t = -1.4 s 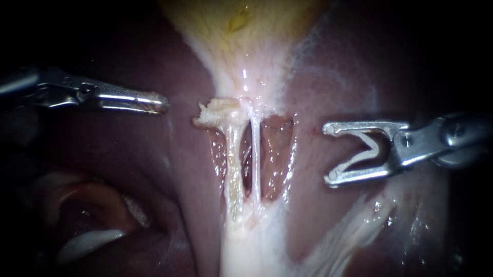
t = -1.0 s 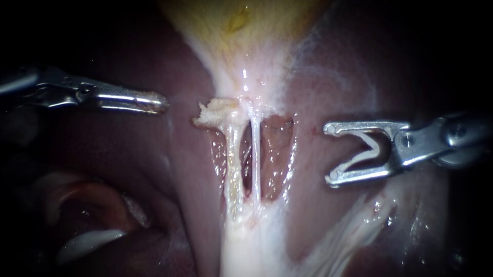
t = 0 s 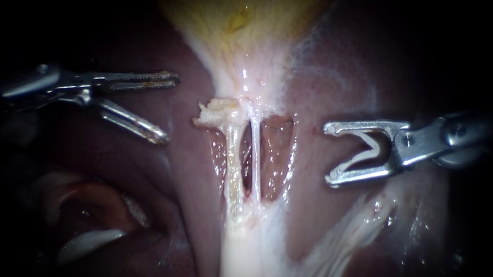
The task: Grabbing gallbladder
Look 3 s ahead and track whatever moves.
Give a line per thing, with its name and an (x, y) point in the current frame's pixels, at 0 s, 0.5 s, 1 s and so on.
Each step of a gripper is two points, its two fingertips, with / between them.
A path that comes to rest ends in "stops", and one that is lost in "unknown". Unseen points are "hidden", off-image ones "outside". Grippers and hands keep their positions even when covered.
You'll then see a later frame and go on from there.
left gripper: (179, 79)/(167, 141) (200, 90)/(190, 144) (216, 97)/(210, 142) (220, 105)/(220, 130) (211, 109)/(210, 116) (192, 98)/(191, 105) (184, 94)/(183, 101)

